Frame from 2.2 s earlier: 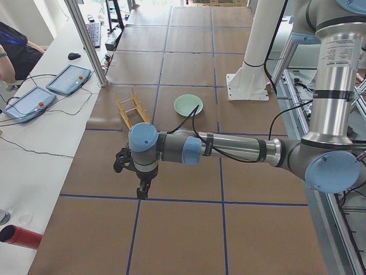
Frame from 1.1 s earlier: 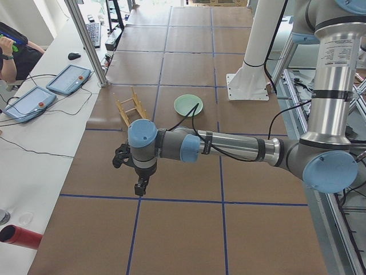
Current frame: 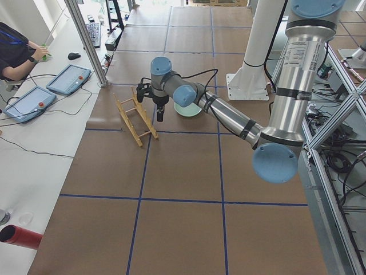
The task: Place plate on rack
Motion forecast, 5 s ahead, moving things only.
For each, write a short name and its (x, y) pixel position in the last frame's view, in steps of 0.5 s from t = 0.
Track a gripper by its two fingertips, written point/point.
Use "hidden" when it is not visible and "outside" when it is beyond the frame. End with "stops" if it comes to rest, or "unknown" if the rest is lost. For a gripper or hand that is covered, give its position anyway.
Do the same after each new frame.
light green plate: (188, 105) (188, 105) (188, 105) (188, 105) (188, 105) (188, 105) (188, 104) (185, 98) (173, 77) (159, 68) (145, 60)
robot's left gripper: (160, 122)/(161, 108) (176, 101)/(173, 90) (182, 96)/(178, 88) (185, 97)/(180, 90) (186, 99)/(182, 92) (184, 100)/(182, 96) (183, 98)/(183, 97) (181, 89)/(181, 89) (169, 62)/(169, 61) (152, 40)/(152, 40) (136, 40)/(136, 40)

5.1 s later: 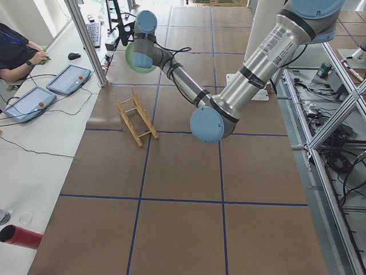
light green plate: (141, 57) (126, 58) (116, 65) (117, 79) (119, 83) (121, 88) (123, 90) (125, 92) stops
robot's left gripper: (131, 41)/(131, 41) (117, 39)/(117, 39) (112, 54)/(112, 54) (115, 65)/(114, 64) (115, 70)/(115, 70) (118, 74)/(118, 73) (120, 78)/(120, 78) (122, 80)/(122, 79) (122, 81)/(121, 81) (123, 86)/(119, 77) (132, 97)/(127, 82)

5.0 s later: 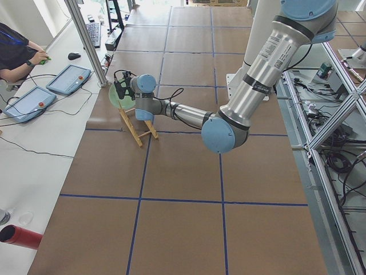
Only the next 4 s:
robot's left gripper: (132, 97)/(127, 82) (140, 114)/(138, 100) (139, 133)/(143, 119) (145, 179)/(153, 162) (154, 208)/(161, 188) (152, 206)/(158, 185) (146, 202)/(153, 182) stops

